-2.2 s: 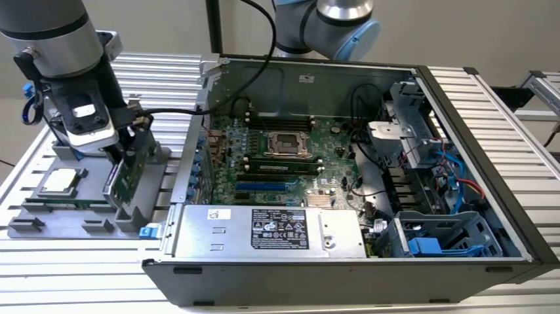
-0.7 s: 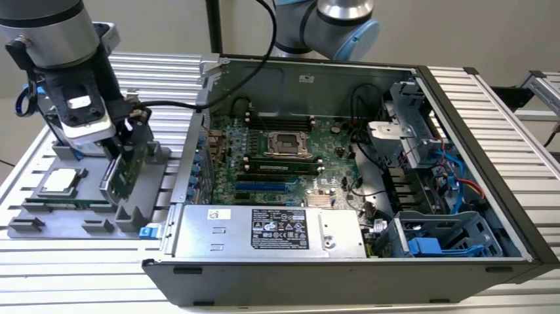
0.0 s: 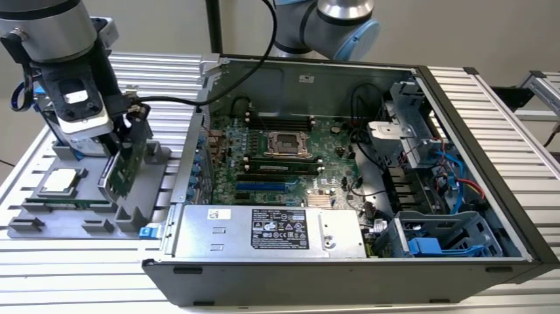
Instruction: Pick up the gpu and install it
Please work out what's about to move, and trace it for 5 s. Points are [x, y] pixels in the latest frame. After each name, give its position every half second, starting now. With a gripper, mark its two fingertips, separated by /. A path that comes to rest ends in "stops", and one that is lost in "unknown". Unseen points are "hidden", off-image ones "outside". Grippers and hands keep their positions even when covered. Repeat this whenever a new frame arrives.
green graphics card: [123, 163] [122, 160] [121, 158] [120, 156] [119, 153] [118, 151] [117, 149] [117, 147] [116, 145] [115, 143] [114, 140]
gripper: [122, 157]/[122, 157] [121, 155]/[121, 155] [120, 153]/[120, 153] [119, 151]/[119, 151] [118, 149]/[118, 149] [117, 147]/[117, 147] [116, 145]/[116, 145] [116, 144]/[116, 144] [115, 142]/[115, 142] [113, 139]/[113, 139] [112, 136]/[112, 136]

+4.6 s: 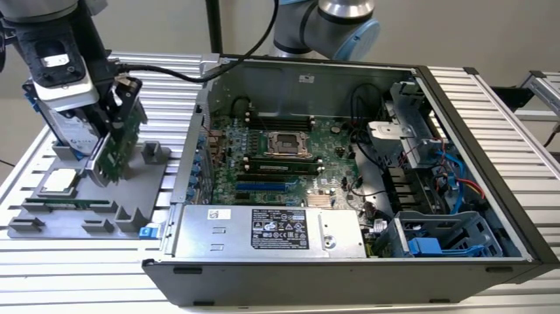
green graphics card: [115, 142] [113, 139] [112, 136] [110, 132] [109, 128] [107, 125] [106, 121] [104, 118] [103, 114] [101, 111] [99, 109]
gripper: [113, 139]/[113, 139] [111, 135]/[111, 135] [109, 132]/[109, 132] [108, 128]/[108, 128] [106, 125]/[106, 125] [104, 121]/[104, 121] [102, 118]/[102, 118] [101, 115]/[101, 115] [99, 111]/[99, 111] [97, 108]/[97, 108] [95, 105]/[95, 105]

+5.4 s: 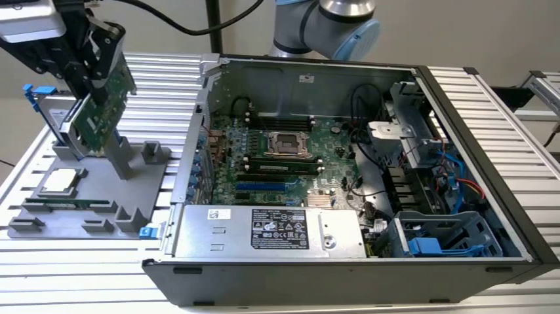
green graphics card: [98, 106] [97, 104] [95, 101] [94, 97] [92, 94] [90, 92] [88, 88] [87, 86] stops
gripper: [94, 102]/[94, 102] [92, 99]/[92, 99] [91, 96]/[91, 96] [89, 93]/[89, 93] [88, 90]/[88, 90] [86, 87]/[86, 87] [84, 83]/[84, 83] [82, 79]/[82, 79] stops

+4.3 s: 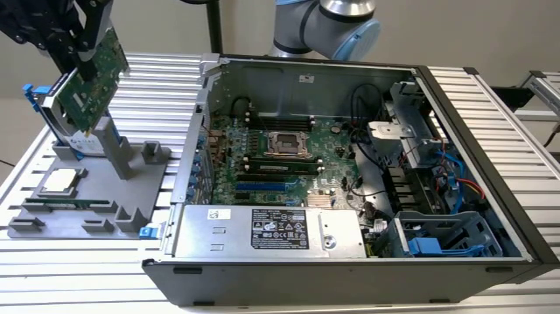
green graphics card: [85, 83] [87, 83] [89, 84] [95, 84] [100, 84] [103, 84] [107, 84] [111, 84] [115, 85] [119, 85] [123, 85]
gripper: [82, 78]/[82, 78] [83, 78]/[83, 78] [87, 78]/[87, 78] [92, 78]/[92, 78] [98, 79]/[98, 79] [105, 79]/[105, 79] [111, 79]/[111, 79] [112, 79]/[112, 79] [113, 79]/[113, 79] [117, 79]/[117, 79] [122, 80]/[122, 80]

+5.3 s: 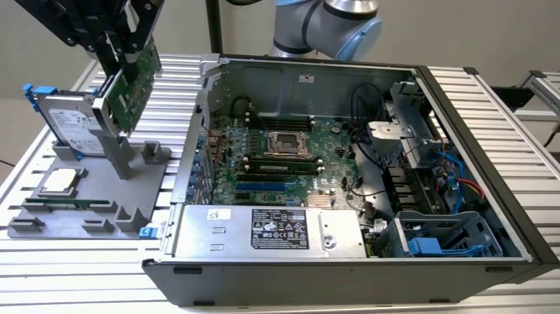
green graphics card: [126, 85] [130, 85] [134, 85] [138, 85] [143, 85] [149, 85] [155, 85] [161, 85] [167, 85] [173, 86] [179, 86]
gripper: [125, 80]/[125, 80] [129, 80]/[129, 80] [133, 80]/[133, 80] [138, 80]/[138, 80] [143, 80]/[143, 80] [149, 80]/[149, 80] [155, 81]/[155, 81] [162, 81]/[162, 81] [167, 81]/[167, 81] [174, 81]/[174, 81] [180, 81]/[180, 81]

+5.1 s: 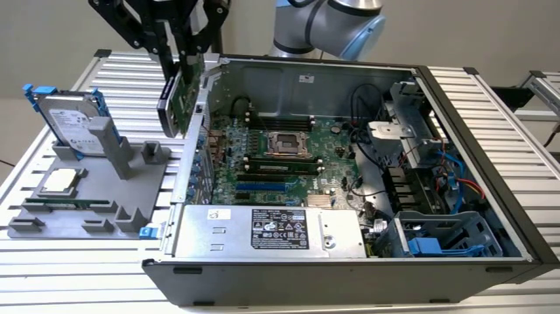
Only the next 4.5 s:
green graphics card: [180, 86] [187, 87] [194, 87] [200, 87] [207, 88] [213, 88] [220, 88] [227, 89] [233, 90] [236, 90]
gripper: [182, 81]/[182, 81] [189, 82]/[189, 82] [196, 82]/[196, 82] [203, 82]/[203, 82] [210, 82]/[210, 82] [217, 82]/[217, 82] [223, 83]/[223, 83] [230, 83]/[230, 83] [236, 83]/[236, 83] [243, 83]/[243, 83]

